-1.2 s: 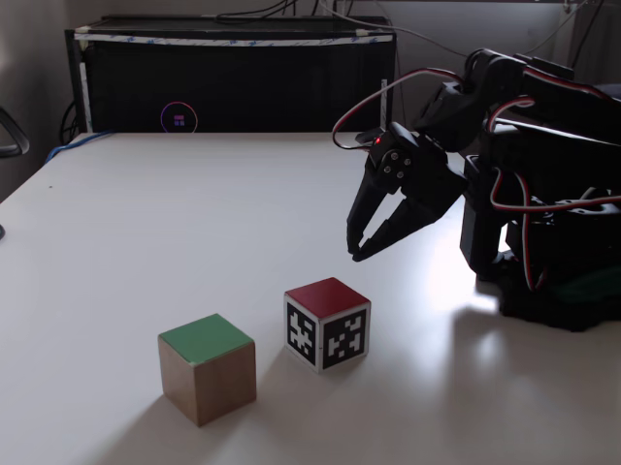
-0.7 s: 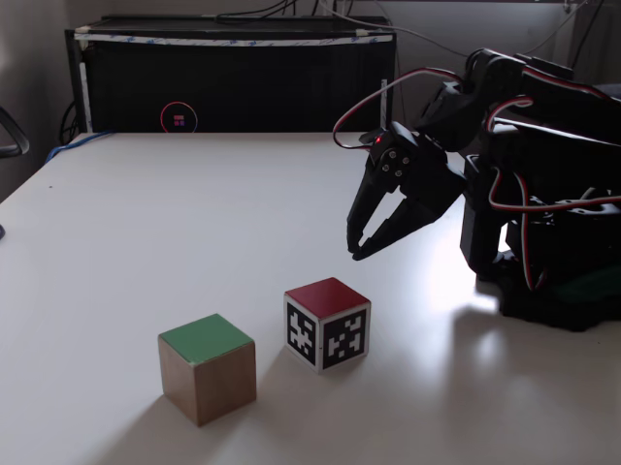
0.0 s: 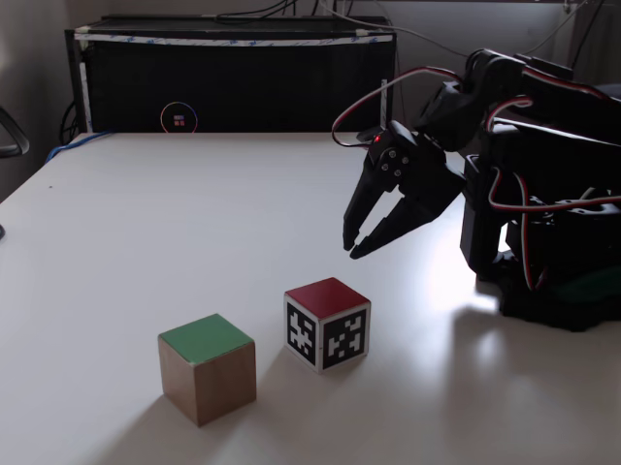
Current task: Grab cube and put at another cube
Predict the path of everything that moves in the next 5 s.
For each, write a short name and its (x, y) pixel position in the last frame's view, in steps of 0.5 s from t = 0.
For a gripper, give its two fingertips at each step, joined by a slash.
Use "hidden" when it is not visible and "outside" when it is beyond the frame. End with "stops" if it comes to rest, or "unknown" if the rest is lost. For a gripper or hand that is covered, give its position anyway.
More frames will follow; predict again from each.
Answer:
wooden cube with green top: (208, 369) (208, 369) (208, 369) (208, 369) (208, 369) (208, 369) (208, 369) (209, 367) (217, 357) (225, 347) (239, 261)
gripper: (353, 257)/(352, 256) (331, 178)/(316, 164) (282, 176)/(227, 147) (273, 262)/(189, 266) (256, 312)/(149, 338) (260, 346)/(160, 383) (253, 349)/(155, 386) (247, 351)/(165, 383) (249, 349)/(188, 375) (251, 350)/(196, 371) (251, 236)/(190, 237)

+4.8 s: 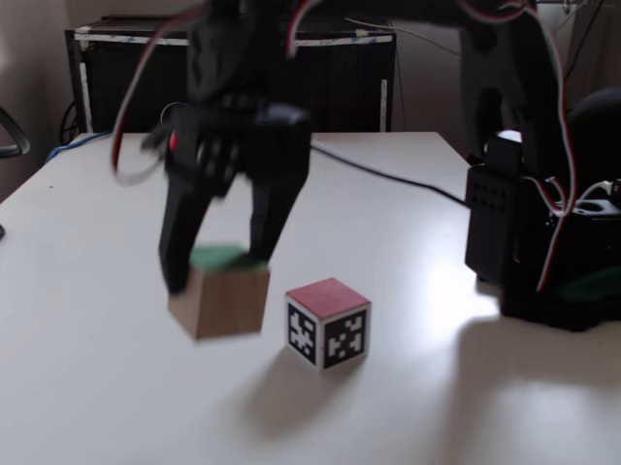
wooden cube with green top: (218, 292) (271, 216) (325, 230) (332, 238) (337, 249) (336, 267) stops
gripper: (246, 290)/(186, 300) (295, 218)/(239, 219) (348, 229)/(296, 236) (359, 231)/(309, 240) (360, 247)/(310, 257) (357, 263)/(307, 276) (368, 266)/(299, 289) (382, 217)/(298, 235) (364, 113)/(320, 73) (341, 189)/(341, 189) (357, 260)/(357, 260)

